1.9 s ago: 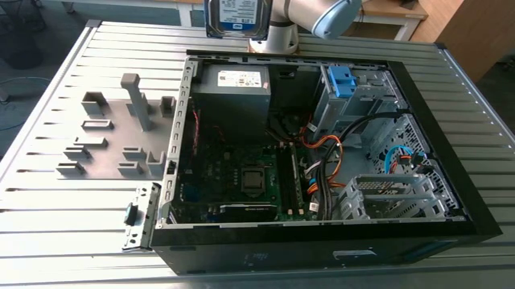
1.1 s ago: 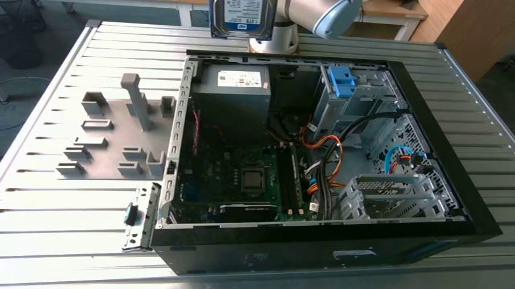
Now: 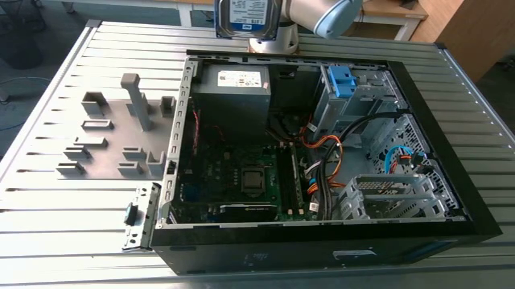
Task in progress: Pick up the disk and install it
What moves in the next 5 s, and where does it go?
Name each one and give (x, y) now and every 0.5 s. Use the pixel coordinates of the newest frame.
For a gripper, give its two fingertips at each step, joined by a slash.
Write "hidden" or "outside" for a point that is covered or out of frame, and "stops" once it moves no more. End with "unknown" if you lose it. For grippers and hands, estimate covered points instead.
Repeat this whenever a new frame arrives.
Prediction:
hard disk in blue caddy: (249, 5) (251, 5) (254, 5) (257, 5) (260, 5) (263, 5) (267, 5) (272, 5) (277, 5) (282, 6) (287, 6)

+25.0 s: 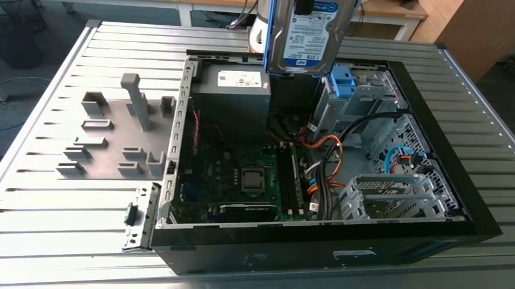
hard disk in blue caddy: (307, 31) (308, 32) (308, 33) (308, 34) (309, 35) (309, 36) (310, 39) (311, 41) stops
gripper: (298, 3)/(300, 12) (298, 3)/(300, 13) (298, 4)/(301, 14) (298, 6)/(301, 16) (299, 7)/(301, 16) (299, 8)/(302, 18) (300, 11)/(303, 22) (301, 14)/(304, 25) (301, 14)/(303, 25) (301, 15)/(304, 27) (302, 17)/(304, 29)

